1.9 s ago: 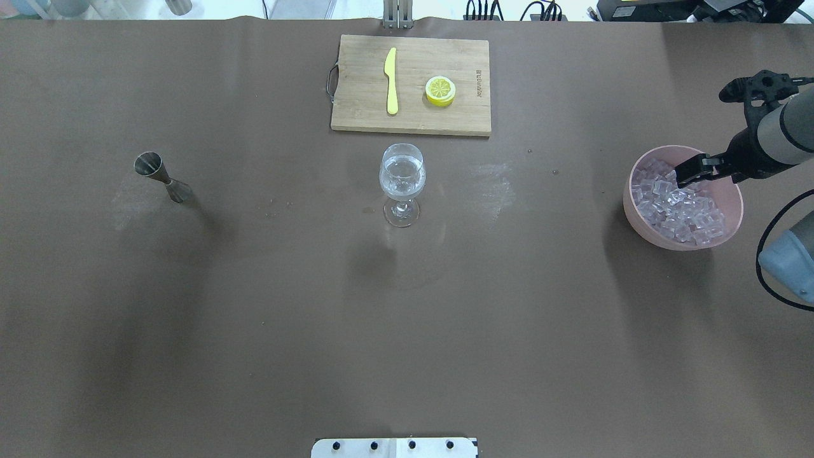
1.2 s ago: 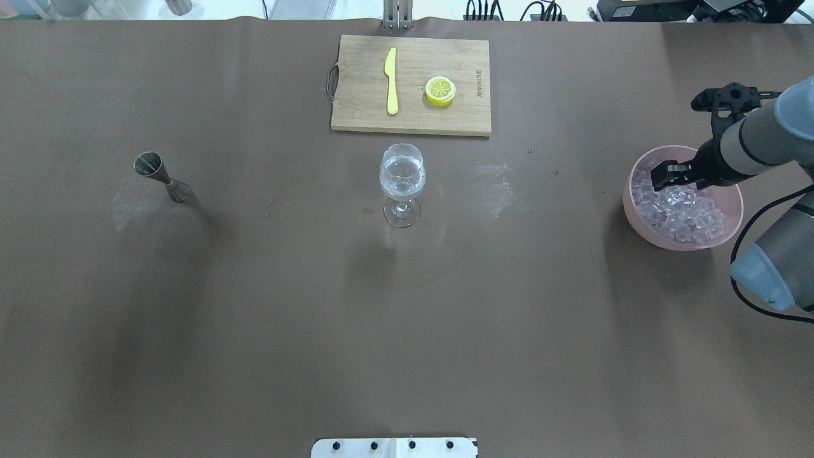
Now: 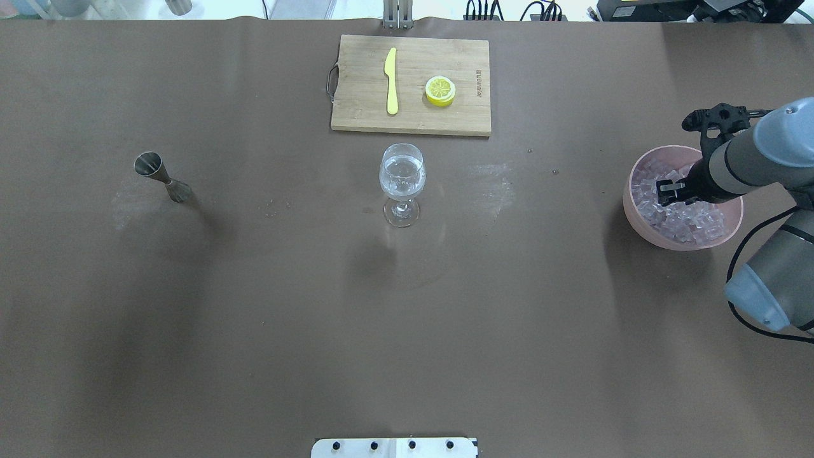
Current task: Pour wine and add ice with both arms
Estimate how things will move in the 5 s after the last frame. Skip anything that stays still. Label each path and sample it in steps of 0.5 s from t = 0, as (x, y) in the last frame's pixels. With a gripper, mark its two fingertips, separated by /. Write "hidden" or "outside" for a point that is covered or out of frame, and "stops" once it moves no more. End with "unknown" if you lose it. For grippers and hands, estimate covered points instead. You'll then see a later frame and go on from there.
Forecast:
clear ice cube: (670, 204) (662, 186) (616, 138) (526, 135) (441, 146) hidden hidden (402, 170) stops
robot's right gripper: (664, 199)/(686, 198) (657, 184)/(672, 183) (603, 129)/(618, 128) (503, 130)/(519, 132) (431, 143)/(447, 146) (405, 155)/(421, 157) (397, 162)/(413, 164) (388, 156)/(419, 159) (378, 145)/(436, 152) (465, 109)/(523, 116) (616, 85)/(673, 78)

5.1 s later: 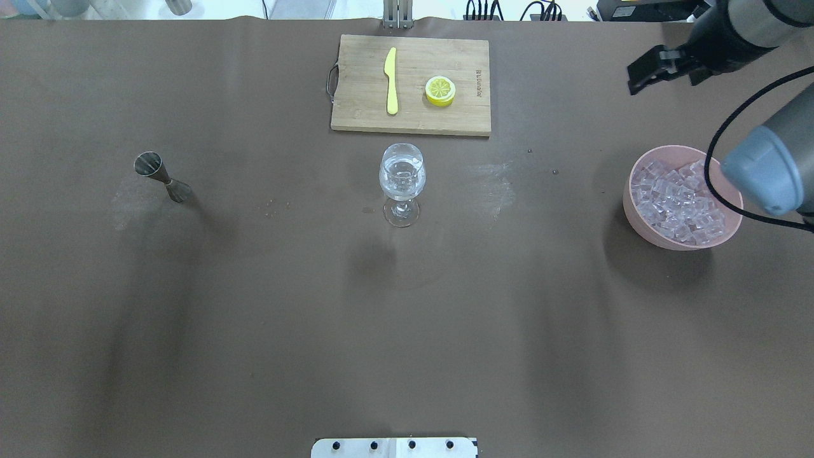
robot's right gripper: (636, 87)/(693, 78) (811, 114)/outside outside outside outside outside outside outside outside outside outside

